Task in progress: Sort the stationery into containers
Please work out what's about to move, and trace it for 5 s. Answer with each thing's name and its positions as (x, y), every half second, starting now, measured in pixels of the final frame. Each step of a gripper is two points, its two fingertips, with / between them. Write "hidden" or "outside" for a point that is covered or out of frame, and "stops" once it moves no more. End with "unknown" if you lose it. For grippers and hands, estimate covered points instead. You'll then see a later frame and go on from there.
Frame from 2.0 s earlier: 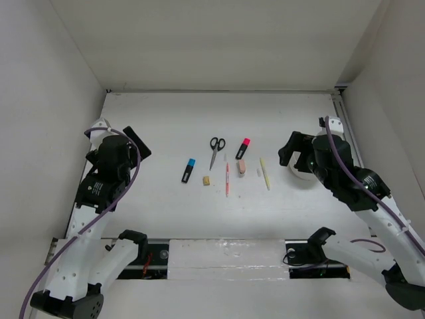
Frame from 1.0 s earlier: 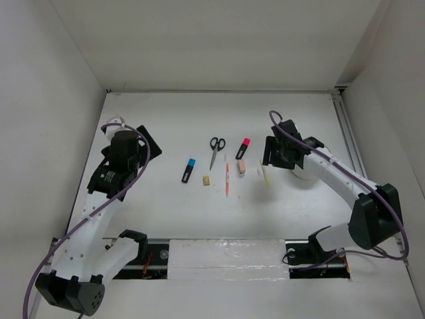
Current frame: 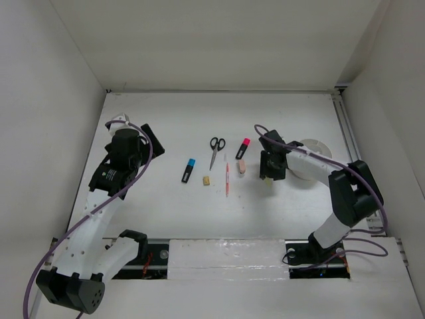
yellow pen: (265, 174) (265, 174) (266, 174) (267, 172) (272, 157) (278, 157) (279, 162) (276, 165) (275, 166) (266, 171) (244, 179)
robot's left gripper: (135, 155)/(159, 143) (135, 155)/(159, 144) (135, 155)/(159, 144) (136, 155)/(160, 144) (177, 136)/(203, 131) (215, 155)/(238, 155) (216, 150)/(232, 150) (220, 157)/(229, 157) (223, 156)/(227, 156) (225, 155)/(226, 155) (224, 111)/(225, 111)
robot's right gripper: (264, 178)/(274, 179) (264, 179)/(272, 179) (264, 175)/(269, 176) (267, 174)/(267, 174) (271, 155)/(271, 155) (281, 159)/(281, 159) (278, 166)/(278, 166) (276, 168)/(276, 168) (275, 168)/(275, 168) (273, 171)/(273, 171) (239, 184)/(239, 184)

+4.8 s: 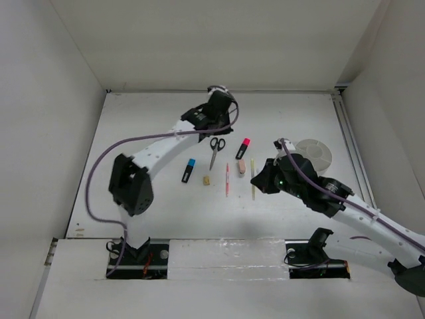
yellow pen: (253, 179) (229, 178) (226, 173) (224, 165) (224, 161) (224, 158) (225, 155) (229, 153) (227, 147) (230, 137) (233, 127)
clear pen cap: hidden (222, 128) (222, 126) (224, 126) (224, 127) (224, 129) (227, 130) (228, 128) (227, 122) (230, 114) (235, 105)
robot's left gripper: (227, 129)/(228, 129) (220, 121)/(221, 121) (221, 124)/(222, 124) (222, 124)/(223, 124) (223, 125)/(224, 125) (223, 126)/(224, 126) (225, 128)/(226, 128) (227, 126)/(228, 126) (227, 121)/(227, 121) (224, 118)/(225, 118) (223, 127)/(235, 129)
robot's right gripper: (252, 180)/(252, 180) (226, 181)/(226, 181) (224, 174)/(224, 174) (223, 167)/(223, 167) (222, 165)/(222, 165) (224, 160)/(224, 160) (223, 157)/(223, 157) (229, 152)/(229, 152) (226, 146)/(226, 146) (226, 142)/(226, 142) (229, 135)/(229, 135)

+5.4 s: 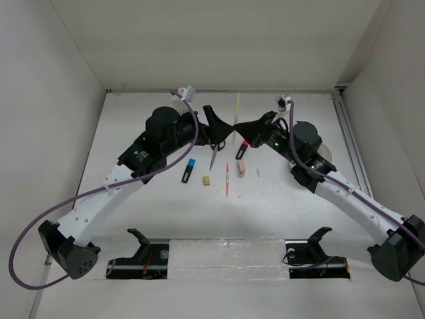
yellow pen: (236, 119) (281, 122) (310, 132) (316, 139) (315, 145) (310, 149) (304, 150) (299, 151) stops
clear pen cap: (239, 97) (288, 102) (320, 113) (326, 123) (323, 129) hidden hidden hidden (296, 139) stops
robot's left gripper: (211, 127)/(233, 127) (172, 147)/(198, 144) (171, 151)/(197, 151) (173, 151)/(199, 152) (173, 151)/(199, 151) (173, 151)/(199, 152) (173, 151)/(199, 152) (174, 153)/(199, 149) (174, 153)/(198, 146) (181, 155)/(205, 149) (172, 144)/(196, 136)
robot's right gripper: (235, 124)/(235, 124) (293, 121)/(293, 121) (309, 137)/(309, 137) (313, 144)/(313, 144) (312, 151)/(312, 151) (311, 151)/(314, 152) (305, 148)/(319, 154) (268, 136)/(291, 143) (245, 157)/(268, 160) (236, 165)/(256, 165) (216, 179)/(231, 178)

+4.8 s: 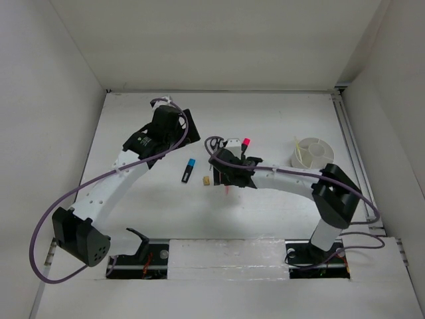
orange-pink pen: (227, 179) (227, 179) (226, 179) (228, 179) (257, 167) (300, 159) (318, 156) (314, 158) (310, 161) stops
robot's left gripper: (173, 142)/(197, 134) (171, 144)/(196, 138) (171, 145)/(196, 139) (172, 146)/(197, 140) (209, 147)/(234, 144) (255, 166)/(277, 166) (260, 167)/(274, 166) (255, 172)/(267, 170) (256, 172)/(262, 172) stops
robot's right gripper: (219, 178)/(235, 176) (217, 180)/(230, 179) (223, 179)/(229, 178) (227, 178)/(228, 178) (274, 149)/(275, 149) (317, 153)/(318, 154) (316, 158)/(318, 159) (311, 160)/(312, 160) (308, 160)/(310, 161) stops

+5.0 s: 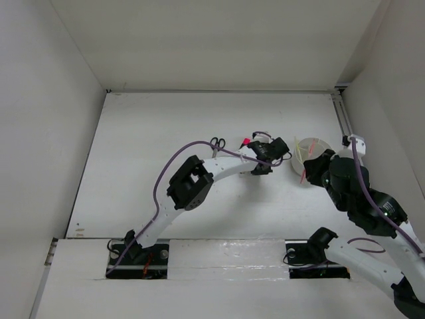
orange-pink pen: (307, 161) (272, 169) (243, 172) (235, 172) (236, 168) (234, 167) (234, 166) stops
clear pen cap: (258, 173) hidden (231, 136) (231, 134) stops
robot's left gripper: (259, 172)/(260, 172) (243, 124)/(244, 124) (230, 139)/(231, 139) (230, 134)/(232, 135) (230, 132)/(230, 132) stops
robot's right gripper: (306, 161)/(307, 161) (272, 167)/(273, 167) (239, 169)/(240, 169) (233, 171)/(234, 171) (235, 167)/(235, 166) stops

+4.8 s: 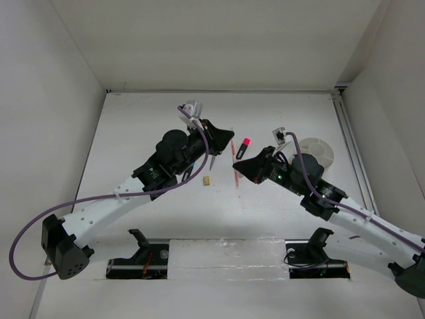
orange-pink pen: (235, 164) (236, 162) (234, 159) (233, 157) (235, 154) (233, 149) (228, 141) (231, 137) (243, 126) (292, 122) (314, 134)
clear pen cap: (232, 132) (232, 132) (232, 129) (232, 127) (232, 127) (232, 124) (228, 119) (233, 116) (247, 106) (298, 107) (321, 118)
robot's left gripper: (231, 131)/(232, 131) (232, 131)/(233, 131) (232, 129)/(233, 129) (232, 127)/(232, 127) (232, 128)/(233, 128) (232, 125)/(233, 125) (228, 121)/(229, 121) (228, 122)/(229, 122) (221, 130)/(241, 133) (180, 139)/(204, 134) (184, 153)/(208, 151)
robot's right gripper: (233, 163)/(234, 163) (234, 163)/(234, 162) (233, 158)/(233, 157) (232, 154)/(233, 154) (234, 149)/(235, 149) (233, 145)/(234, 144) (228, 138)/(229, 138) (226, 139)/(227, 139) (238, 122)/(239, 121) (292, 122)/(293, 122) (314, 132)/(315, 132)

